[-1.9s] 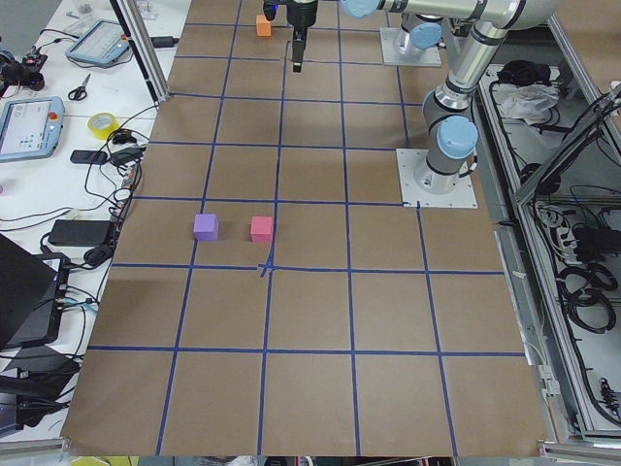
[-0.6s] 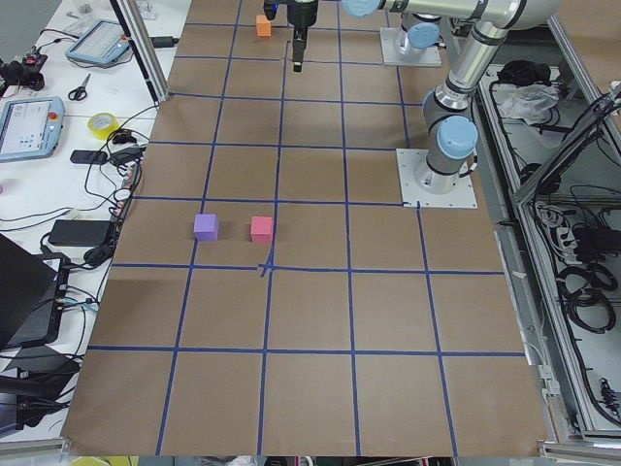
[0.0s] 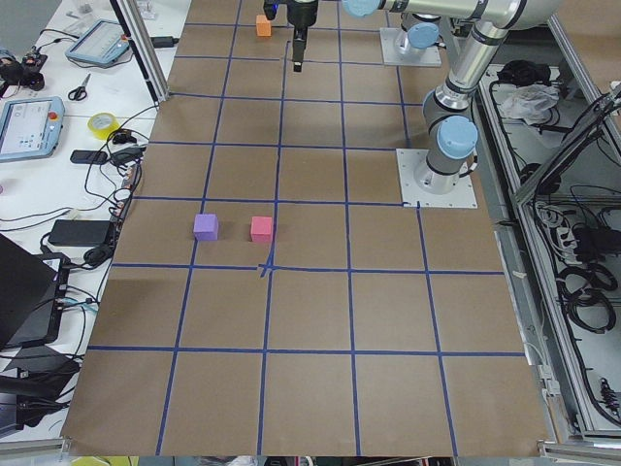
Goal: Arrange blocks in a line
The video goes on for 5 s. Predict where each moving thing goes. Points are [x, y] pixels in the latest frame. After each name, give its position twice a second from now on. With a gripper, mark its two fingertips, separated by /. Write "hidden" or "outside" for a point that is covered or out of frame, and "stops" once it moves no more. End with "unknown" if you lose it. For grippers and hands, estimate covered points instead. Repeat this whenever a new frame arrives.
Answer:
robot's right gripper: outside outside outside outside [263, 9]/outside [258, 21]/[257, 9] [259, 30]/[259, 19] [262, 33]/[262, 21] [263, 35]/[263, 26] [263, 32]/[263, 25] [259, 36]/[261, 28]

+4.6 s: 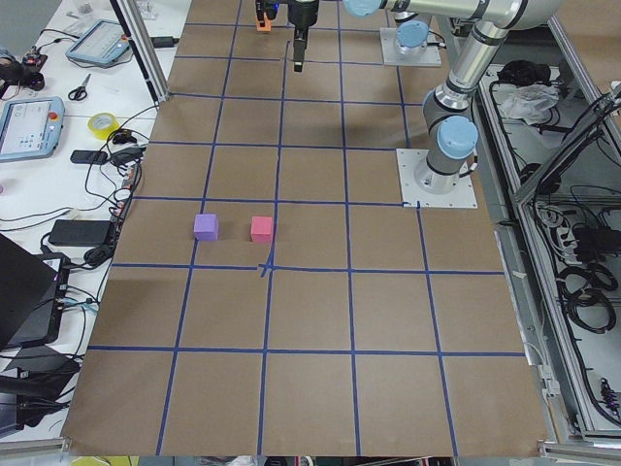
orange block: [263, 20] [261, 35] [259, 49] [259, 72] [258, 94] [259, 97] stops
robot's left gripper: [298, 72]/[300, 53] [298, 72]/[300, 53] [298, 72]/[300, 53] [300, 73]/[303, 54] [301, 73]/[305, 54] [301, 73]/[305, 54] [300, 72]/[305, 54] [298, 73]/[302, 54] [291, 77]/[296, 59] [271, 86]/[274, 68] [260, 91]/[261, 73]
robot's right gripper: [263, 31]/[263, 24] [258, 39]/[260, 30] [258, 64]/[261, 56] [258, 89]/[260, 80] [258, 104]/[260, 96] [260, 110]/[262, 101] [258, 107]/[261, 94] [256, 76]/[259, 63] [264, 30]/[266, 18] [286, 3]/outside [297, 8]/outside

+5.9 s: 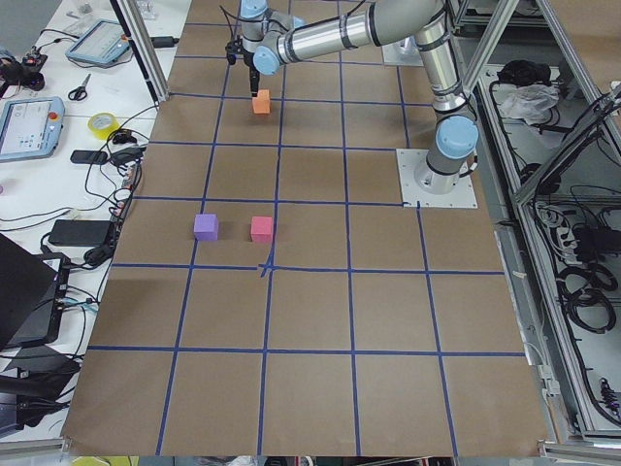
orange block: [261, 101] [261, 101] [261, 101] [261, 100] [261, 100] [257, 101] [253, 103] [247, 116] [242, 144] [239, 175] [235, 192]
robot's left gripper: [255, 98]/[255, 82] [258, 105]/[258, 90] [262, 110]/[262, 95] [262, 110]/[263, 95] [262, 108]/[263, 98] [260, 103]/[261, 94] [256, 105]/[256, 95] [246, 129]/[247, 119] [243, 162]/[243, 151] [241, 192]/[241, 180] [236, 214]/[236, 201]
robot's right gripper: [295, 2]/outside outside outside stops

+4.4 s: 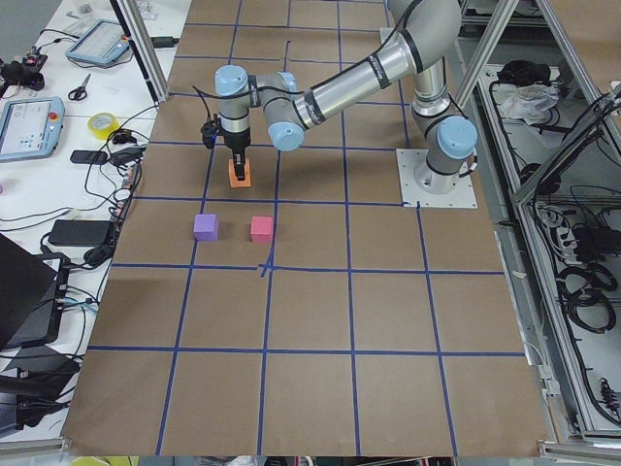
orange block: [240, 173] [235, 189] [231, 206] [227, 214] [224, 214] [225, 217] [227, 221] [231, 225] [235, 227] stops
robot's left gripper: [242, 187]/[241, 175] [237, 212]/[237, 198] [231, 219]/[232, 205] [225, 223]/[229, 209] [222, 221]/[226, 207] [222, 222]/[227, 208] [225, 226]/[229, 212] [231, 232]/[234, 218] [235, 234]/[238, 220] stops

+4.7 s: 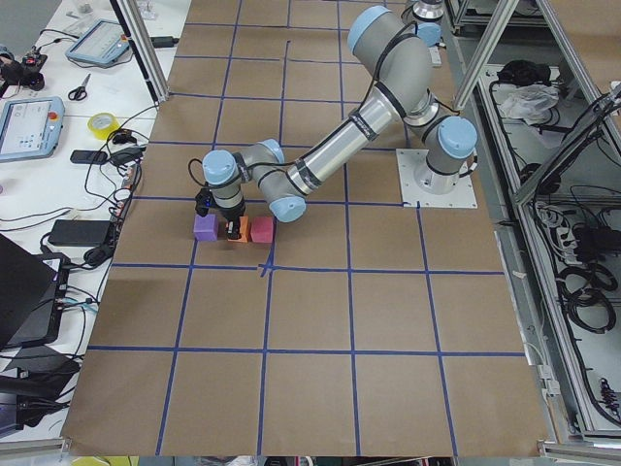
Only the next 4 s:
robot's left gripper: [238, 237]/[241, 222] [239, 238]/[241, 224] [236, 238]/[239, 220] [239, 216]/[242, 198] [269, 169]/[272, 147] [296, 139]/[298, 114] [295, 99]/[293, 77] [295, 74]/[297, 56] [295, 69]/[297, 50]

